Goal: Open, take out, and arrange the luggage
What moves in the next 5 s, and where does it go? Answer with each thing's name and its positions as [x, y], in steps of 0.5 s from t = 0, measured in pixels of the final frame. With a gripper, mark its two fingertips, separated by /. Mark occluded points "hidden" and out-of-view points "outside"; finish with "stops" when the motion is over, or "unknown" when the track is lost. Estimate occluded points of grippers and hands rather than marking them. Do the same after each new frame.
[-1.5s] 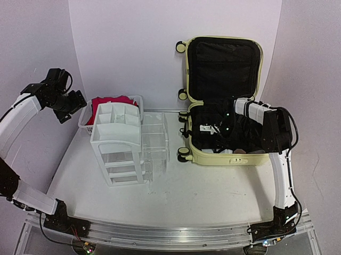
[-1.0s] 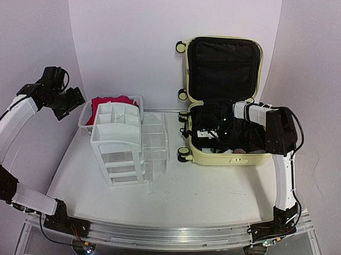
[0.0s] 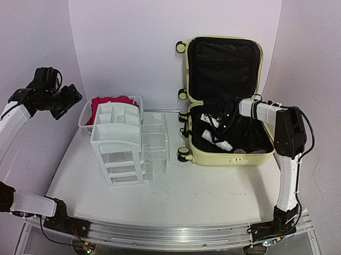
white bottle: [217, 140] [222, 131] [223, 121] [199, 98] [165, 111] [153, 132] [149, 139] stops
robot's left gripper: [66, 109]/[81, 97] [68, 106]/[83, 94] [81, 106]/[94, 93] [90, 110]/[101, 98] [90, 115]/[101, 104] [89, 115]/[101, 106] [88, 115]/[101, 105] [90, 116]/[102, 105] [88, 120]/[100, 107] stops
robot's right gripper: [214, 142]/[218, 137] [216, 134]/[221, 132] [222, 118]/[227, 121] [206, 94]/[210, 100] [159, 103]/[164, 109] [151, 128]/[158, 132] [142, 117]/[159, 128] [204, 99]/[223, 102] [242, 135]/[250, 126] [251, 139]/[253, 131] [253, 153]/[254, 146]

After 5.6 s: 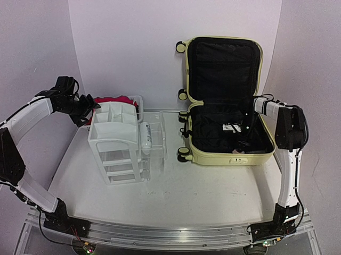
long white box: hidden hidden hidden [213, 150] [211, 148] [214, 150] [214, 150] [214, 149] [215, 148] [218, 141] [219, 129]
robot's right gripper: [239, 152]/[242, 140] [241, 145]/[244, 133] [240, 160]/[238, 149] [229, 153]/[232, 140] [216, 145]/[219, 133] [207, 145]/[208, 133] [209, 155]/[208, 144] [208, 152]/[208, 145] [211, 152]/[211, 147] [216, 139]/[219, 135] [217, 127]/[220, 125]

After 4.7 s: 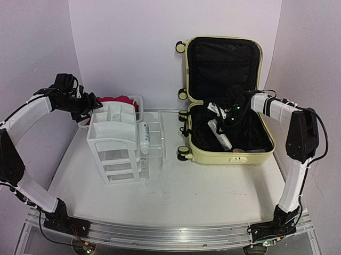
white bottle: [144, 137] [144, 137] [144, 137] [144, 137] [144, 137] [144, 137] [144, 137] [144, 137] [144, 137] [144, 137] [131, 138]
long white box: [220, 134] [218, 124] [217, 126] [217, 128] [216, 123] [204, 95] [180, 110] [157, 126] [155, 129] [155, 131] hidden
clear top drawer: [150, 134] [150, 134] [150, 134] [150, 134] [150, 134] [150, 134] [150, 134] [150, 134] [150, 134] [150, 134] [133, 136]
robot's left gripper: [90, 115]/[102, 106] [90, 115]/[102, 105] [91, 115]/[102, 105] [91, 114]/[102, 104] [92, 116]/[103, 105] [94, 114]/[104, 103] [92, 116]/[102, 105] [92, 117]/[102, 105] [89, 107]/[100, 96] [87, 117]/[98, 109] [92, 125]/[102, 118]
robot's right gripper: [218, 133]/[221, 130] [217, 120]/[221, 119] [214, 119]/[227, 120] [213, 128]/[221, 129] [214, 124]/[218, 125] [195, 86]/[198, 90] [156, 104]/[160, 107] [152, 120]/[158, 124] [151, 115]/[164, 121] [175, 128]/[191, 126] [153, 138]/[169, 137]

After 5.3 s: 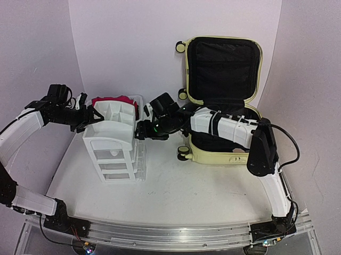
clear middle drawer: [129, 149] [130, 150] [133, 149] [140, 149] [146, 149] stops
robot's left gripper: [95, 125]/[104, 119] [96, 125]/[105, 119] [97, 125]/[106, 119] [96, 125]/[105, 119] [96, 125]/[106, 119] [85, 115]/[100, 109] [75, 117]/[91, 108] [75, 135]/[89, 123] [74, 132]/[89, 122] [72, 120]/[87, 112] [62, 108]/[77, 98]
robot's right gripper: [135, 137]/[150, 137] [142, 141]/[157, 141] [144, 145]/[158, 144] [158, 145]/[170, 141] [157, 148]/[175, 138] [205, 124]/[223, 123] [227, 136]/[241, 130] [230, 146]/[245, 146] [234, 154]/[246, 153] [236, 140]/[243, 140] [238, 127]/[252, 130]

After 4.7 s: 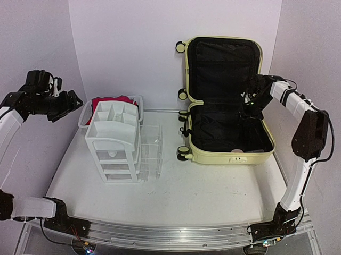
translucent pinkish case: [255, 151] [255, 151] [255, 151] [255, 151] hidden hidden hidden [153, 138] [145, 149] [142, 152] hidden
clear middle drawer: [147, 149] [147, 149] [147, 149] [147, 149] [147, 149] [147, 149] [147, 149] [147, 149] [147, 149] [147, 149] [140, 149]
robot's left gripper: [67, 112]/[82, 103] [66, 111]/[83, 101] [70, 115]/[85, 105] [68, 114]/[84, 105] [72, 108]/[86, 101] [76, 103]/[90, 97] [75, 103]/[88, 94] [84, 118]/[96, 110] [90, 124]/[101, 116] [91, 126]/[102, 119] [94, 131]/[103, 123]
robot's right gripper: [237, 124]/[244, 125] [240, 138]/[258, 141] [245, 142]/[258, 151] [252, 149]/[261, 157] [251, 154]/[255, 159] [253, 139]/[259, 145] [197, 129]/[205, 134] [147, 136]/[156, 140] [139, 140]/[156, 147] [163, 140]/[169, 141] [160, 151]/[164, 151]

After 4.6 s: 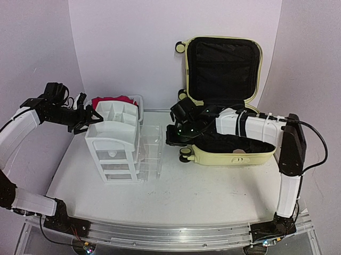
clear middle drawer: [147, 149] [137, 149] [126, 150] [119, 150] stops
clear bottom drawer: [128, 159] [127, 159] [127, 159] [127, 159] [134, 159] [148, 158] stops
robot's left gripper: [93, 127]/[102, 119] [94, 131]/[103, 123] [94, 131]/[103, 124] [94, 131]/[103, 124] [94, 130]/[103, 123] [91, 132]/[102, 125] [83, 110]/[98, 102] [75, 105]/[88, 96] [68, 118]/[79, 108] [66, 120]/[78, 109] [65, 121]/[77, 110]
robot's right gripper: [167, 142]/[170, 143] [151, 150]/[157, 151] [139, 151]/[146, 153] [140, 154]/[146, 155] [148, 157]/[155, 157] [161, 159]/[175, 155] [193, 129]/[212, 123] [222, 130]/[240, 125] [236, 147]/[254, 145] [234, 156]/[252, 155] [235, 155]/[247, 154]

